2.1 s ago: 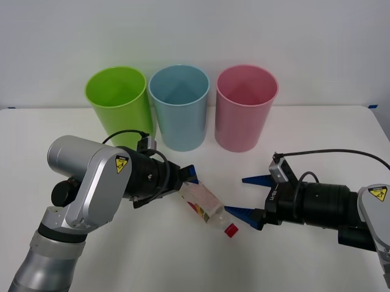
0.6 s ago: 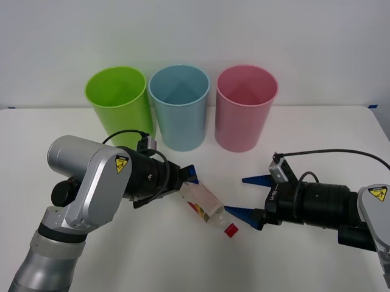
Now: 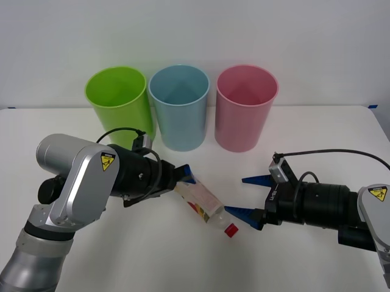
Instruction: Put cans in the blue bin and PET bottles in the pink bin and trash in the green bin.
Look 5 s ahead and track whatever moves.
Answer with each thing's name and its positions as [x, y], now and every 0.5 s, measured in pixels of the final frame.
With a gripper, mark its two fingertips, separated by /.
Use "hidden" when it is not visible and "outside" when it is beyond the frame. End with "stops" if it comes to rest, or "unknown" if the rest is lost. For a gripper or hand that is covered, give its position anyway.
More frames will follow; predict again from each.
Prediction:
left gripper: [196, 184]/[162, 178] [181, 184]/[147, 179] [166, 186]/[131, 181] [150, 191]/[117, 185] [130, 203]/[98, 194] [113, 219]/[82, 206] [108, 223]/[79, 209] [100, 225]/[72, 209] [88, 231]/[61, 211] [78, 236]/[51, 214] [82, 239]/[54, 218]

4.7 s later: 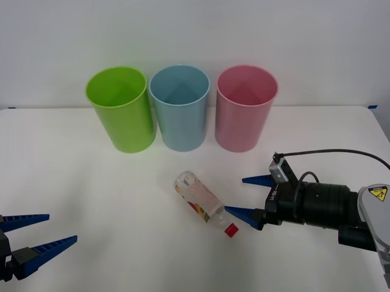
left gripper: [77, 238]/[50, 217] [85, 240]/[58, 219] stops
right gripper: [224, 207]/[242, 180] [224, 207]/[242, 180] [224, 207]/[242, 180] [224, 207]/[242, 180] [224, 207]/[242, 180] [224, 207]/[242, 180] [224, 207]/[242, 180] [224, 207]/[242, 180] [224, 207]/[242, 177] [223, 206]/[242, 175] [219, 204]/[241, 171]

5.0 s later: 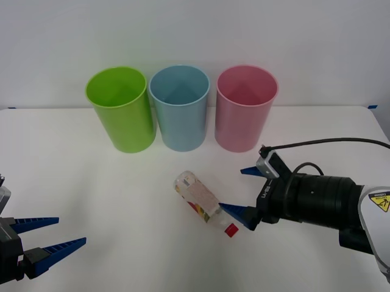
right gripper: [219, 204]/[241, 171] [213, 206]/[238, 175] [207, 207]/[235, 179] [204, 210]/[235, 183] [203, 215]/[234, 188] [201, 218]/[231, 191] [194, 216]/[224, 191] [188, 215]/[219, 190] [185, 214]/[216, 190] [187, 212]/[213, 191] [192, 211]/[212, 194]

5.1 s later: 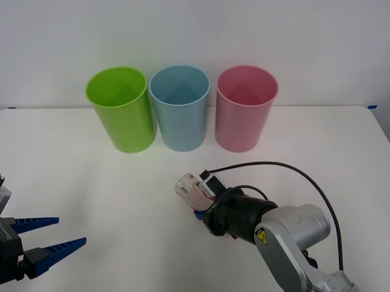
PET bottle with red cap: [206, 204] [199, 195] [193, 186] [182, 169] [180, 145] [193, 116] [206, 87] [215, 66] [221, 50] [228, 33] [237, 25]
right gripper: [194, 211]/[212, 195] [186, 202]/[206, 186] [179, 193]/[200, 178] [168, 176]/[193, 159] [165, 153]/[193, 136] [177, 124]/[208, 106] [188, 95]/[224, 77] [196, 72]/[232, 56] [203, 53]/[237, 42] [209, 35]/[242, 27] [220, 27]/[251, 21]

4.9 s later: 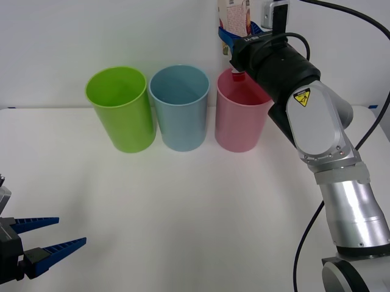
PET bottle with red cap: [236, 26] [242, 24] [245, 31] [242, 72] [238, 106] [248, 112] [246, 108] [246, 111] [245, 116] [239, 113] [236, 111]
right gripper: [219, 27]/[250, 21] [226, 26]/[257, 21] [229, 27]/[261, 22] [228, 25]/[263, 19] [227, 24]/[264, 16] [227, 23]/[263, 16] [222, 26]/[257, 16] [226, 71]/[257, 52] [232, 122]/[257, 92] [245, 164]/[260, 129] [264, 193]/[274, 155]

